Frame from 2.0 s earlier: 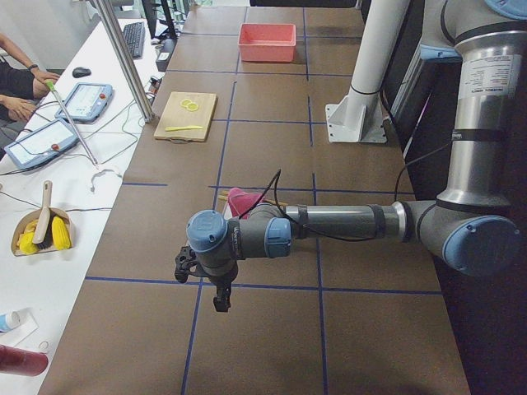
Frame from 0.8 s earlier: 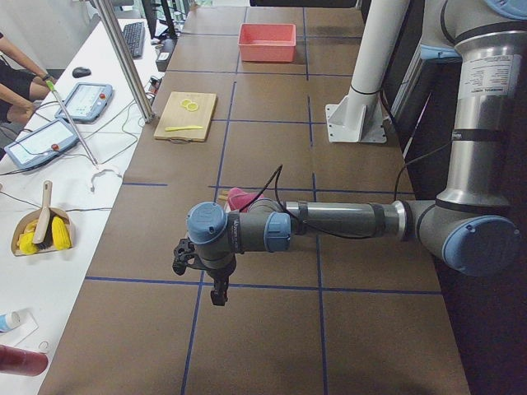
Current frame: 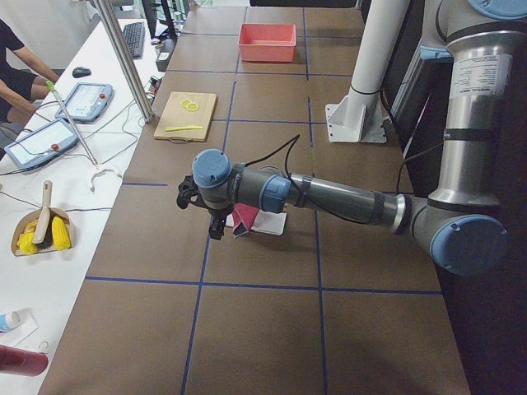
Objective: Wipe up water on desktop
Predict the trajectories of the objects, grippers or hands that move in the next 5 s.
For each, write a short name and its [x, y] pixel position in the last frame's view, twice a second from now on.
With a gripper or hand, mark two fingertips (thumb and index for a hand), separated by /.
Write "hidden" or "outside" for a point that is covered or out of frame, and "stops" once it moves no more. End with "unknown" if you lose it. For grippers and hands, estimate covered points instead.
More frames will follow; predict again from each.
pink cloth: [243, 211] [243, 211] [243, 211] [243, 211] [241, 206] [239, 197] [236, 186] [233, 148] [231, 120] [236, 110] [245, 104]
robot's left gripper: [222, 232]/[230, 205] [238, 213]/[241, 189] [244, 211]/[246, 188] [244, 211]/[246, 192] [245, 204]/[246, 199] [245, 198]/[245, 198] [235, 170]/[235, 169] [224, 126]/[224, 125] [232, 110]/[232, 109] [236, 98]/[236, 98] [243, 88]/[243, 87]
robot's right gripper: [259, 0]/outside [259, 1]/outside [258, 1]/outside [257, 1]/outside [255, 0]/outside [256, 0]/outside outside [249, 4]/outside [243, 15]/[241, 11] [247, 32]/[242, 28] [262, 54]/[252, 51]

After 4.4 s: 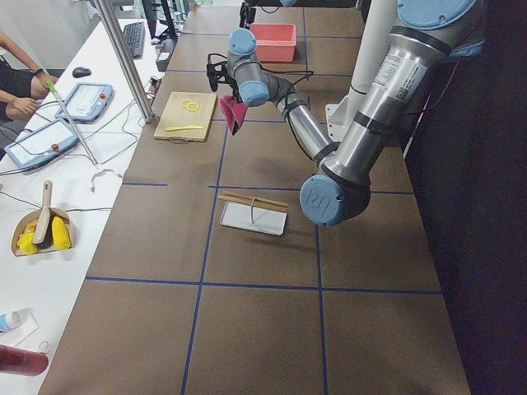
pink cloth: [233, 112] [243, 105] [252, 99] [261, 93] [264, 92] [267, 91] [269, 91] [271, 92] [272, 93] [273, 93] [274, 85]
hand on the left: [38, 102]/[37, 109] [37, 101]/[37, 108] [36, 100]/[36, 107] [35, 99]/[36, 107] [35, 99]/[36, 106] [36, 99]/[37, 106] [37, 100]/[38, 106] [35, 103]/[36, 110] [8, 89]/[9, 95] [13, 99]/[9, 109] [21, 105]/[10, 116]
hand on the right: [46, 86]/[57, 83] [46, 84]/[56, 83] [46, 82]/[56, 83] [45, 81]/[55, 82] [46, 81]/[55, 82] [47, 81]/[55, 82] [48, 81]/[56, 81] [47, 81]/[58, 80] [37, 68]/[30, 79] [35, 71]/[25, 80] [36, 74]/[27, 80]
robot's left gripper: [235, 102]/[235, 102] [240, 91]/[240, 90] [252, 78]/[252, 77] [260, 78]/[260, 78] [265, 76]/[265, 75] [266, 76]/[266, 75] [267, 76]/[267, 76] [267, 76]/[267, 76] [268, 76]/[267, 75] [269, 83]/[264, 65] [256, 84]/[250, 63]
robot's right gripper: [245, 27]/[241, 22] [258, 48]/[249, 45] [273, 69]/[261, 65] [279, 74]/[266, 70] [280, 76]/[267, 71] [283, 78]/[270, 74] [284, 80]/[272, 76] [278, 80]/[276, 79] [278, 80]/[277, 79] [278, 79]/[277, 79] [277, 75]/[277, 75]

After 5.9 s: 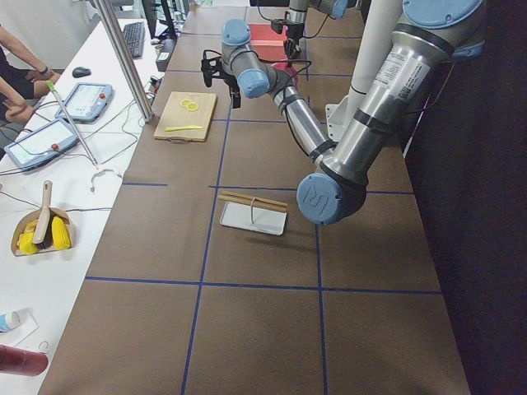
pink cloth: [284, 79] hidden hidden hidden hidden hidden [272, 90] [282, 99] [270, 95] [260, 87] [256, 68]
hand on the left: [21, 107]/[8, 116] [18, 96]/[14, 105] [16, 89]/[18, 97] outside outside outside outside outside outside outside outside
robot's left gripper: [235, 110]/[232, 89] [237, 134]/[236, 113] [239, 142]/[239, 121] [242, 146]/[241, 125] [244, 146]/[243, 125] [238, 168]/[240, 146] [225, 198]/[231, 175] [210, 225]/[219, 200] stops
robot's right gripper: [290, 66]/[289, 66] [292, 74]/[292, 74] [276, 83]/[276, 83] [257, 79]/[257, 78] [245, 68]/[245, 67] [250, 73]/[250, 73] [270, 90]/[270, 89] [279, 100]/[279, 99] [264, 95]/[264, 94] [244, 83]/[244, 82] [247, 72]/[247, 71]

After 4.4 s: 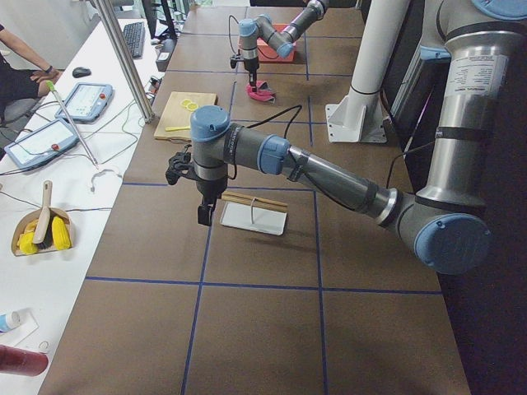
pink cloth: [261, 92] [257, 73] [254, 54] [257, 39] [260, 23] [261, 16] hidden hidden hidden hidden hidden
hand on the right: [41, 73]/[31, 79] [41, 73]/[31, 79] [41, 73]/[31, 79] [41, 73]/[31, 79] [41, 73]/[31, 79] [41, 73]/[31, 79] [41, 73]/[31, 79] [41, 73]/[31, 79] [41, 73]/[31, 79] [41, 73]/[31, 79] [47, 75]/[43, 78]
robot's left gripper: [208, 224]/[218, 199] [208, 224]/[217, 199] [206, 227]/[216, 202] [206, 250]/[216, 223] [211, 281]/[221, 252] [214, 287]/[224, 256] [215, 288]/[224, 258] [216, 289]/[225, 259] [224, 300]/[232, 269] [234, 303]/[239, 271] [238, 301]/[242, 270]
robot's right gripper: [248, 86]/[248, 85] [244, 77]/[244, 76] [252, 49]/[252, 49] [258, 22]/[258, 21] [260, 5]/[260, 5] [261, 5]/[261, 4] [261, 6]/[260, 0] outside [259, 2]/outside stops

